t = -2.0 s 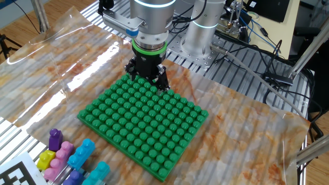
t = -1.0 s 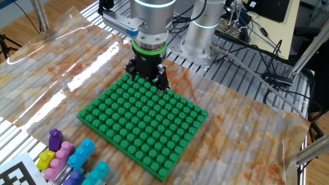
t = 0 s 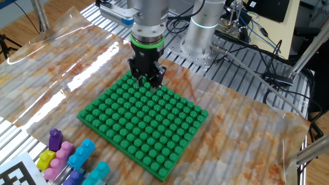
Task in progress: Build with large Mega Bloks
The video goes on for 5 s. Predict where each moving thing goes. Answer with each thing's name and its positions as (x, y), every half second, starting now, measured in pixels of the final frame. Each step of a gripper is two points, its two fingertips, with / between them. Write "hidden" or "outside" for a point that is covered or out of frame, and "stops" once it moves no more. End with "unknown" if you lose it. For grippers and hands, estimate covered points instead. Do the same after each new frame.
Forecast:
gripper: (154, 90)/(140, 84) (147, 89)/(146, 88) (141, 97)/(141, 97) (131, 105)/(131, 105) (121, 107)/(121, 107) (115, 111)/(115, 111) (112, 113)/(112, 113) (112, 113)/(112, 113) (112, 113)/(112, 113) (112, 113)/(112, 113) (106, 113)/(106, 113)

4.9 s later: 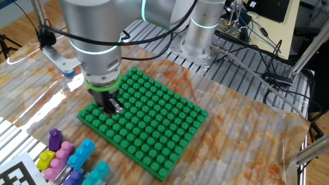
gripper: (109, 113)/(109, 113) (93, 120)/(93, 120) (81, 126)/(81, 126) (67, 132)/(66, 131) (57, 135)/(51, 133) (58, 135)/(49, 132) (61, 138)/(45, 133) (62, 139)/(46, 134) (64, 141)/(48, 136) (65, 142)/(49, 136) (61, 141)/(52, 138)

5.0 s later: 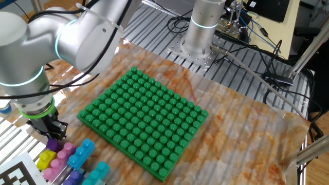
dark purple single-stud block: (53, 143) (51, 142) (57, 136) (67, 131) (80, 126) (85, 126) (86, 125) (89, 123) (96, 117) (102, 112) (103, 111)
gripper: (61, 141)/(52, 138) (58, 139)/(50, 137) (59, 136)/(52, 133) (72, 128)/(65, 124) (86, 126)/(79, 122) (92, 124)/(86, 120) (94, 122)/(88, 117) (92, 123)/(86, 119) (100, 116)/(94, 112) (108, 111)/(102, 107) (108, 110)/(103, 107)

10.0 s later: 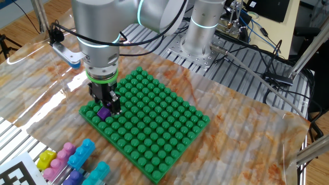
gripper: (111, 113)/(101, 105) (113, 112)/(93, 97) (101, 119)/(89, 109) (96, 128)/(88, 121) (94, 140)/(82, 129) (94, 140)/(82, 129) (92, 139)/(83, 131) (91, 139)/(83, 132) (93, 142)/(83, 132) (95, 149)/(80, 135) (94, 152)/(80, 139)

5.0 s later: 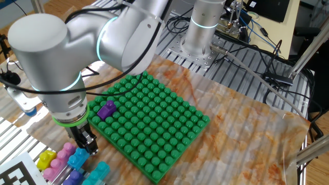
light blue three-stud block: (81, 154) (81, 154) (81, 154) (82, 154) (83, 148) (92, 136) (102, 126) (114, 119) (115, 118) (116, 118) (117, 116)
gripper: (93, 152)/(80, 139) (91, 155)/(79, 144) (91, 157)/(80, 146) (89, 155)/(83, 150) (89, 150)/(83, 145) (99, 135)/(93, 129) (110, 124)/(104, 119) (120, 119)/(115, 114) stops

